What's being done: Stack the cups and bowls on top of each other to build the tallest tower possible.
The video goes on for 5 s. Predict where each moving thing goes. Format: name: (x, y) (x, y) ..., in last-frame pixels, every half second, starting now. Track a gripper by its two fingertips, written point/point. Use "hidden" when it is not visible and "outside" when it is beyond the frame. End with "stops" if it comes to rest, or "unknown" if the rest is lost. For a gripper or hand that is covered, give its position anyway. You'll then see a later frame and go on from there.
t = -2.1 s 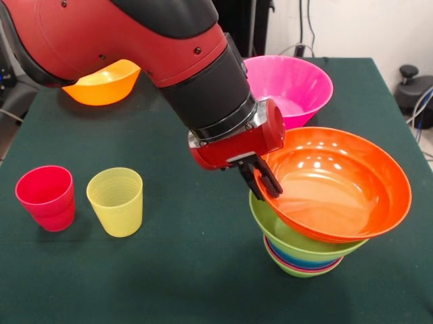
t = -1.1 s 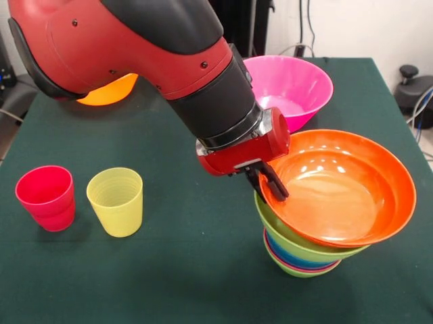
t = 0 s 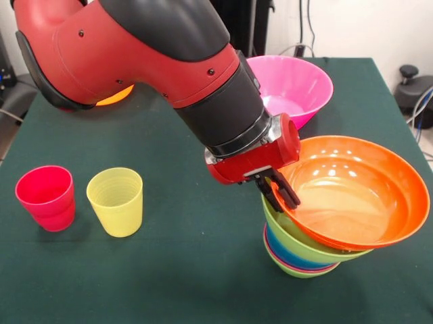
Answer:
large orange bowl: (350, 193) (349, 194) (348, 194) (347, 192) (343, 193) (339, 192) (333, 190) (329, 189) (327, 189) (322, 192) (315, 196)
large green bowl: (324, 216) (323, 216) (323, 216) (323, 216) (321, 216) (319, 216) (316, 216) (314, 216) (313, 216) stops
gripper: (290, 207)/(290, 207) (289, 208)/(289, 208) (288, 208)/(288, 208) (288, 208)/(288, 208) (284, 206)/(284, 206) (278, 206)/(278, 206) (274, 202)/(274, 202) (270, 202)/(270, 202) (268, 203)/(268, 203) (263, 206)/(263, 206) (255, 209)/(255, 209)

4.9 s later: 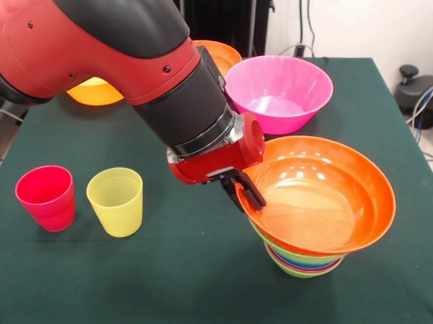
large orange bowl: (315, 195) (312, 197) (311, 196) (309, 194) (307, 192) (309, 189) (320, 179) (325, 175) (323, 176) (309, 192) (300, 200)
gripper: (256, 208)/(256, 208) (253, 210)/(253, 210) (252, 210)/(252, 210) (249, 207)/(249, 207) (245, 203)/(245, 203) (248, 202)/(248, 202) (261, 193)/(261, 193) (268, 188)/(268, 188) (265, 190)/(265, 190) (249, 204)/(249, 204) (237, 211)/(237, 211)

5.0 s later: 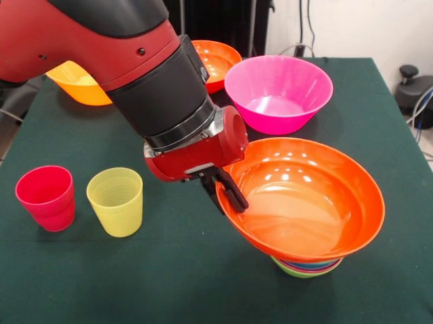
large orange bowl: (300, 200) (306, 193) (310, 188) (312, 188) (314, 186) (317, 184) (317, 186) (314, 195) stops
gripper: (237, 211)/(237, 211) (241, 206)/(241, 206) (249, 201)/(249, 201) (251, 200)/(251, 200) (254, 199)/(254, 199) (257, 197)/(257, 197) (258, 198)/(258, 198) (262, 197)/(256, 198) (276, 193)/(246, 202) stops

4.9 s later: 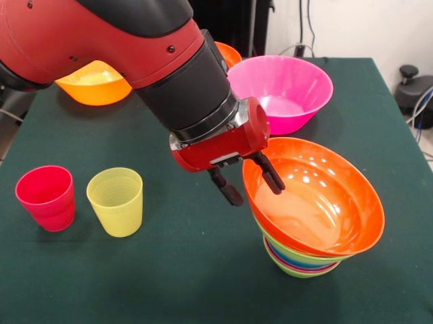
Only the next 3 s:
large orange bowl: (313, 197) (313, 197) (312, 197) (308, 198) (299, 199) (296, 198) (335, 199)
large green bowl: (310, 218) (310, 218) (309, 218) (307, 218) (302, 218) (300, 217) (326, 219)
blue bowl: (304, 237) (304, 237) (304, 237) (304, 237) (304, 237) (304, 238) (318, 238)
small pink bowl: (304, 241) (304, 241) (304, 241) (304, 241) (306, 241) (306, 242) (317, 242)
small green bowl: (303, 246) (303, 246) (303, 246) (304, 246) (305, 246) (306, 246) (315, 247)
gripper: (276, 192)/(245, 201) (271, 195)/(240, 204) (259, 203)/(227, 211) (249, 202)/(218, 210) (225, 195)/(197, 202) (235, 192)/(206, 200) (293, 190)/(260, 200)

